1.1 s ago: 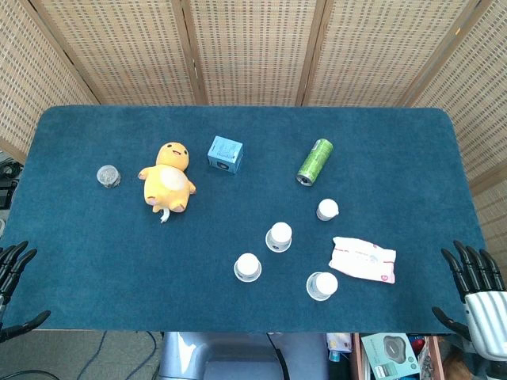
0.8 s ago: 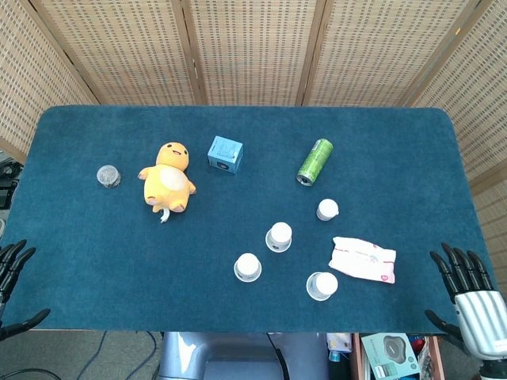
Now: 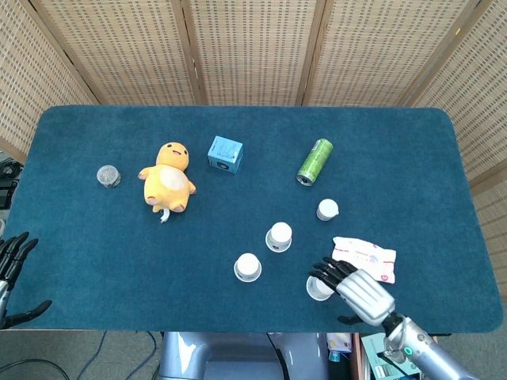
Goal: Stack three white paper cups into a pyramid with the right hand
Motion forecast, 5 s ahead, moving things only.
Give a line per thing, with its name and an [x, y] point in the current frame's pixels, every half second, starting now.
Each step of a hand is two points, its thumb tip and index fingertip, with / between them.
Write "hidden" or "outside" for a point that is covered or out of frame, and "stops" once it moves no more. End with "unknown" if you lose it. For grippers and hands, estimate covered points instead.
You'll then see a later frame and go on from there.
white paper cup: [322, 286] [322, 286] [322, 286] [315, 284] [300, 277] [282, 270] [274, 265] stops
left robot hand: [51, 302]/[37, 240] [52, 300]/[39, 238] [54, 302]/[43, 239] [56, 302]/[45, 240] [55, 301]/[44, 239] [52, 300]/[40, 237] [52, 299]/[38, 237] [51, 299]/[38, 237] [49, 297]/[35, 234] [48, 292]/[35, 230] [49, 291]/[34, 230]
right robot hand: [339, 318]/[310, 273] [326, 305]/[299, 267] [333, 299]/[315, 268] [324, 296]/[312, 270] [307, 289]/[294, 264] [288, 282]/[273, 257] [279, 277]/[263, 253] [281, 278]/[259, 244] [285, 248]/[267, 210] [282, 245]/[264, 211] [287, 247]/[269, 214]

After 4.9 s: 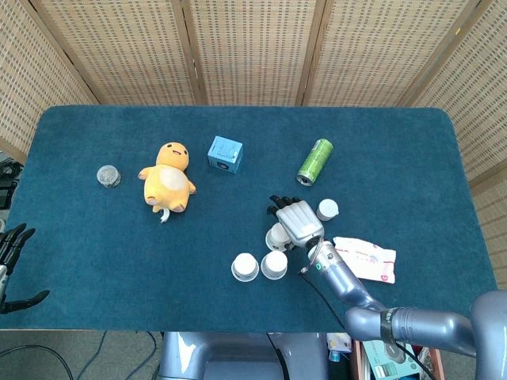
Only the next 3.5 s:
white paper cup: [279, 237] [279, 237] [271, 235] [261, 246] [260, 258] stops
right robot hand: [286, 247]/[268, 212] [289, 245]/[276, 219] [283, 243]/[272, 218] [275, 255]/[263, 229] [273, 267]/[259, 240] [272, 268]/[258, 241] [273, 270]/[260, 243] [279, 265]/[252, 218]

